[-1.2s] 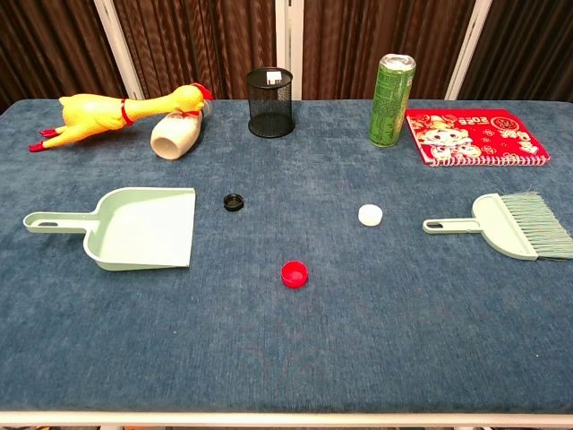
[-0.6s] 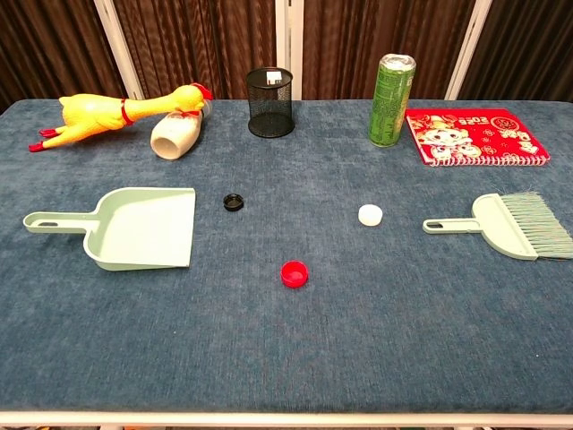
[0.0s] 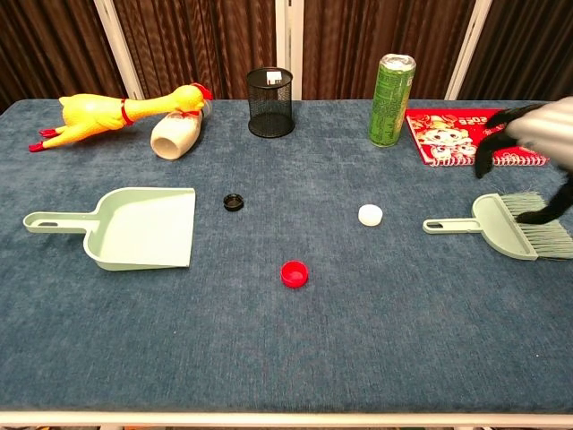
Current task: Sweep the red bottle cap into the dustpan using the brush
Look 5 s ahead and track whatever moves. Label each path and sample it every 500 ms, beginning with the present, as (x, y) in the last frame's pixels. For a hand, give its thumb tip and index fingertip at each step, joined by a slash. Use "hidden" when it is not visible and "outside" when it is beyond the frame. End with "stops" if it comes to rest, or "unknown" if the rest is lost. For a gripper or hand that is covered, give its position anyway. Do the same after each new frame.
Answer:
pale green dustpan: (131, 228) (131, 228) (131, 228) (131, 228) (131, 228) (131, 228) (131, 228) (132, 228) (142, 225) (155, 211) (183, 216)
pale green hand brush: (514, 227) (514, 227) (514, 227) (515, 227) (525, 187) (538, 156) (549, 136) (545, 148) (509, 179) (441, 185) (389, 205)
black bottle cap: (234, 202) (234, 202) (234, 202) (234, 202) (234, 202) (234, 202) (234, 202) (234, 202) (234, 202) (234, 202) (252, 204)
left robot hand: outside outside outside outside outside outside (62, 243)/(85, 203) (73, 234)/(83, 212) (83, 229)/(91, 209) (97, 211)/(106, 192) (126, 211)/(135, 193)
right robot hand: (517, 219)/(479, 176) (474, 236)/(449, 205) (462, 238)/(444, 216) (460, 236)/(445, 218) (476, 178)/(464, 156) (495, 133)/(485, 110) (511, 104)/(503, 81) (507, 118)/(498, 95) (469, 152)/(457, 131) (403, 165)/(389, 143) (351, 187)/(338, 165)

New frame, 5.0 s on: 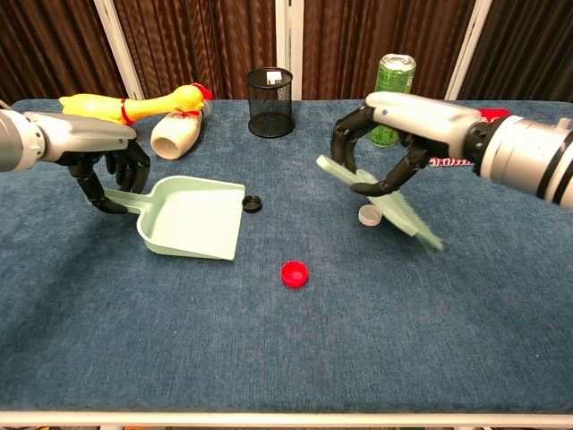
pale green dustpan: (183, 216) (216, 220) (223, 228) (209, 240) (229, 243) (263, 244) (283, 240) (290, 237) (293, 231) stops
pale green hand brush: (389, 205) (330, 215) (263, 205) (311, 215) (303, 234) (304, 228) (294, 217) (317, 195) (433, 183) (481, 210) (466, 225)
red bottle cap: (295, 274) (295, 274) (295, 274) (295, 274) (297, 273) (321, 273) (308, 272) (299, 263) (301, 249) stops
black bottle cap: (252, 204) (286, 208) hidden (252, 228) (268, 229) (290, 229) hidden (284, 215) (285, 210) stops
white bottle cap: (370, 215) hidden (278, 232) (276, 237) (286, 239) hidden (294, 239) (286, 231) (282, 226) stops
left robot hand: (126, 211)/(135, 193) (160, 213)/(169, 195) (166, 217)/(176, 199) (151, 229)/(162, 212) (169, 232)/(179, 214) (202, 233)/(211, 215) (226, 230)/(233, 212) (234, 225)/(245, 206) (219, 199)/(248, 170) (143, 153)/(168, 113) (26, 150)/(39, 108)
right robot hand: (351, 187)/(338, 165) (290, 198)/(276, 176) (224, 185)/(212, 161) (272, 192)/(261, 168) (265, 211)/(255, 185) (266, 204)/(259, 177) (257, 190)/(250, 163) (283, 168)/(276, 141) (394, 164)/(383, 141) (446, 204)/(427, 178) (477, 210)/(449, 156)

